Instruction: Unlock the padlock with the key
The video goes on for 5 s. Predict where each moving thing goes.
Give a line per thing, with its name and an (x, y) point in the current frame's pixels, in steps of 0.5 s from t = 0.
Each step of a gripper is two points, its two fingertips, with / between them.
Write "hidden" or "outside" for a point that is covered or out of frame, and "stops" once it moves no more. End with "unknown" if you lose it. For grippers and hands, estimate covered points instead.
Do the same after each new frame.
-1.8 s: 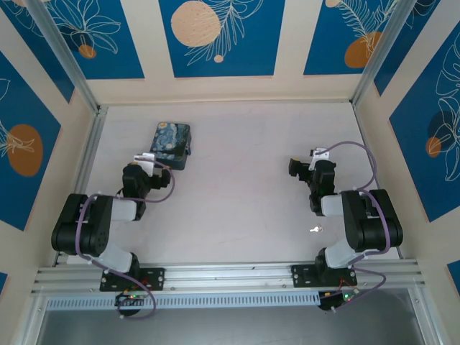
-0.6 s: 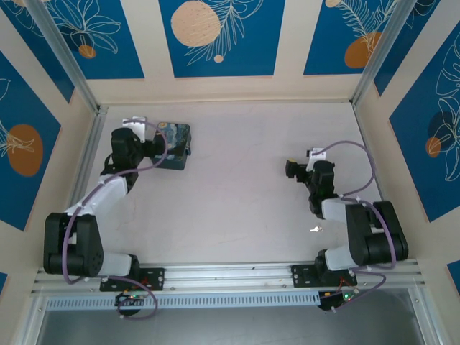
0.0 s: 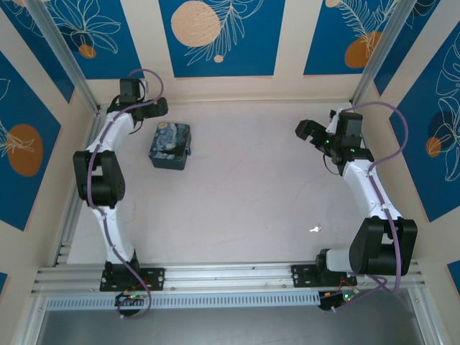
blue Starry Night tin box: (170, 146) (171, 147) (215, 172) (226, 176) (226, 176) (227, 177) (230, 179) (231, 178) (231, 177) stops
small blue padlock: (189, 151) (189, 152) (229, 183) (237, 192) (237, 192) (234, 195) (232, 197) (232, 196) (232, 196) stops
robot's left gripper: (139, 111)/(162, 107) (161, 130)/(180, 123) (214, 149)/(232, 145) (192, 146)/(213, 139) (186, 183)/(206, 172) (200, 174)/(217, 163) (205, 167)/(223, 156) (209, 162)/(226, 151) (202, 160)/(221, 150) (200, 176)/(219, 166) (209, 169)/(227, 158)
robot's right gripper: (300, 127)/(320, 138) (270, 154)/(289, 163) (267, 171)/(285, 182) (263, 167)/(282, 178) (244, 148)/(259, 156) (239, 162)/(253, 170) (241, 169)/(256, 179) (241, 165)/(256, 176) (242, 161)/(257, 172) stops

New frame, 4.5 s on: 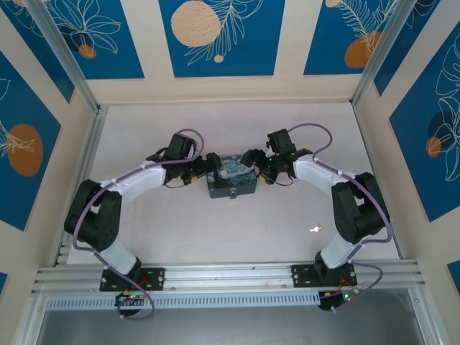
small silver keys: (316, 229) (316, 229) (316, 229) (316, 229) (316, 229) (316, 229) (316, 229) (316, 229) (316, 229) (296, 228) (276, 227)
robot's left gripper: (200, 176)/(220, 166) (209, 169)/(227, 158) (212, 164)/(230, 153) (197, 162)/(216, 150) (202, 170)/(220, 159) (206, 171)/(223, 159) (208, 168)/(225, 157) (210, 165)/(227, 154) stops
robot's right gripper: (243, 164)/(257, 175) (243, 161)/(256, 173) (245, 155)/(260, 170) (286, 157)/(300, 175) (312, 190)/(322, 208) (314, 215)/(319, 228) (315, 219)/(321, 231) (315, 225)/(320, 235) (315, 227)/(318, 234) (315, 228)/(315, 228) (297, 228)/(298, 228)

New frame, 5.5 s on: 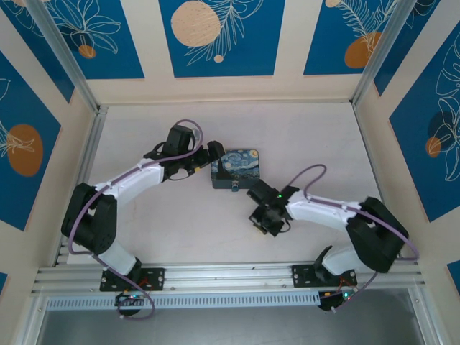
small silver keys: (255, 226) (242, 221) (234, 217) (234, 217) (234, 217) hidden hidden hidden (237, 216) stops
robot's left gripper: (205, 164)/(223, 153) (199, 159)/(219, 149) (192, 177)/(212, 168) stops
robot's right gripper: (260, 227)/(261, 228) (233, 203)/(246, 211) (235, 209)/(249, 212) (225, 213)/(236, 212) (230, 218)/(238, 217) (237, 219)/(244, 218) (238, 221)/(255, 219) (237, 223)/(253, 219) (236, 218)/(250, 215) (232, 212)/(244, 210) (231, 215)/(242, 213)

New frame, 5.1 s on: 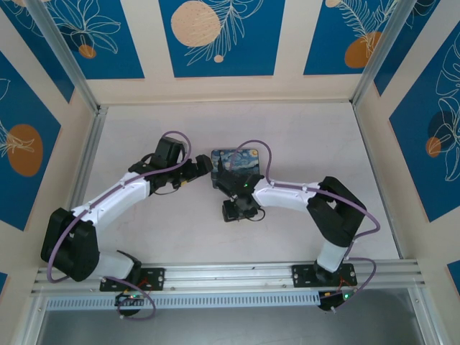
robot's right gripper: (230, 216)/(242, 214) (230, 215)/(241, 210) (232, 216)/(242, 211) (237, 213)/(238, 212) (239, 215)/(239, 215) (235, 220)/(246, 215) (234, 223)/(246, 218) (241, 220)/(249, 218) (243, 220)/(253, 217) (250, 219)/(265, 216) (240, 218)/(255, 213)

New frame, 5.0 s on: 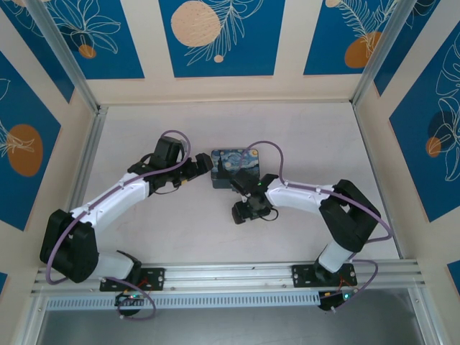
small silver keys: hidden hidden hidden hidden hidden (241, 215) (241, 217) (241, 221) (242, 225) stops
robot's right gripper: (240, 218)/(255, 213) (243, 219)/(253, 214) (242, 215)/(242, 215) (244, 216)/(244, 216) (238, 218)/(250, 212) (233, 213)/(243, 207) (233, 215)/(243, 209) (229, 218)/(238, 213) (233, 223)/(245, 219) (236, 228)/(251, 228) (235, 229)/(249, 230)

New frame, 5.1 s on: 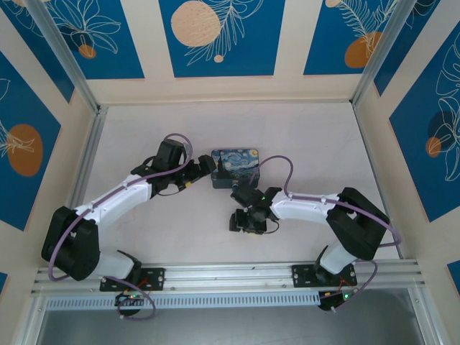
small silver keys: (243, 228) (243, 228) (239, 220) (238, 220) hidden hidden hidden hidden (247, 174) (246, 165) (244, 157)
robot's left gripper: (196, 179)/(214, 168) (195, 179)/(214, 167) (195, 179)/(214, 167) (195, 179)/(213, 168) (194, 179)/(213, 168) (194, 183)/(212, 172) (195, 184)/(213, 172) (204, 184)/(219, 170) (221, 174)/(227, 159) (235, 169)/(236, 157) (242, 162)/(240, 151)
robot's right gripper: (235, 228)/(249, 230) (233, 224)/(247, 226) (228, 217)/(241, 218) (234, 219)/(239, 219) (235, 220)/(236, 220) (243, 225)/(244, 225) (244, 217)/(245, 217) (246, 207)/(247, 207) (250, 174)/(250, 174) (249, 156)/(249, 156) (249, 151)/(250, 151)

